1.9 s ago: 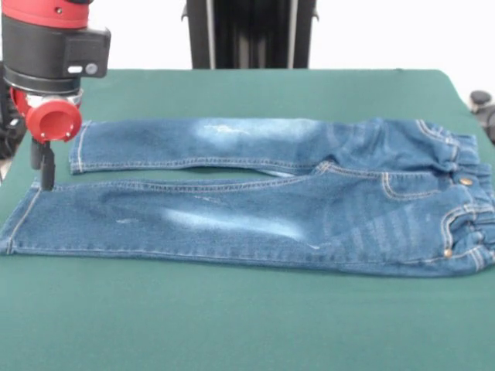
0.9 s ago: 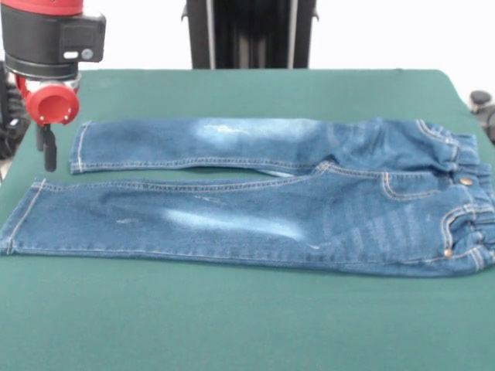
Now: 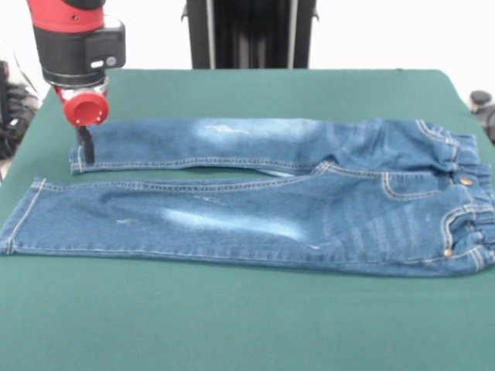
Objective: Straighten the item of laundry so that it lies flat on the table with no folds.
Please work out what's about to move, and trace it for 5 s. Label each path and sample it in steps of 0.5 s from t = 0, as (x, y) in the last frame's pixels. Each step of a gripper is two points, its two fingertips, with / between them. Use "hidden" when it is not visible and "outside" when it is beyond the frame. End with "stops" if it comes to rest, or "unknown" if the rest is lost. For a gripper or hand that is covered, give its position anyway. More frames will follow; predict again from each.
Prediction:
robot gripper: (90, 162)/(81, 144) (102, 162)/(94, 142) (106, 162)/(97, 143) (105, 151)/(96, 133) (114, 144)/(106, 127) (117, 146)/(109, 129) (113, 143)/(109, 135) (113, 143)/(109, 136) (112, 143)/(108, 136) (111, 142)/(108, 135) (108, 141)/(104, 134)

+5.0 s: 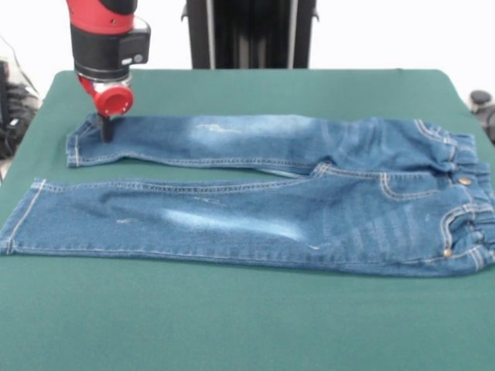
blue denim jeans: (261, 196) (251, 192) (244, 192) stops
robot gripper: (108, 141)/(104, 134) (70, 121)/(67, 114) (43, 110)/(37, 96) (25, 103)/(21, 90) (26, 99)/(21, 83) (33, 100)/(29, 83) (57, 112)/(51, 94) (96, 126)/(88, 108) (145, 138)/(136, 120) (165, 143)/(155, 124) (176, 142)/(168, 124)

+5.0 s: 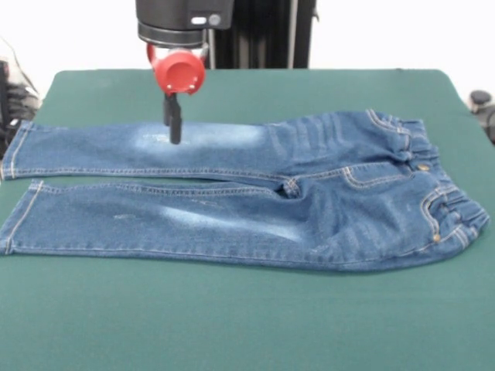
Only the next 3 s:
robot gripper: (176, 142)/(168, 124) (221, 147)/(213, 128) (254, 158)/(245, 139) (276, 171)/(268, 151) (297, 179)/(291, 159) (303, 181)/(298, 161) (299, 182)/(295, 162)

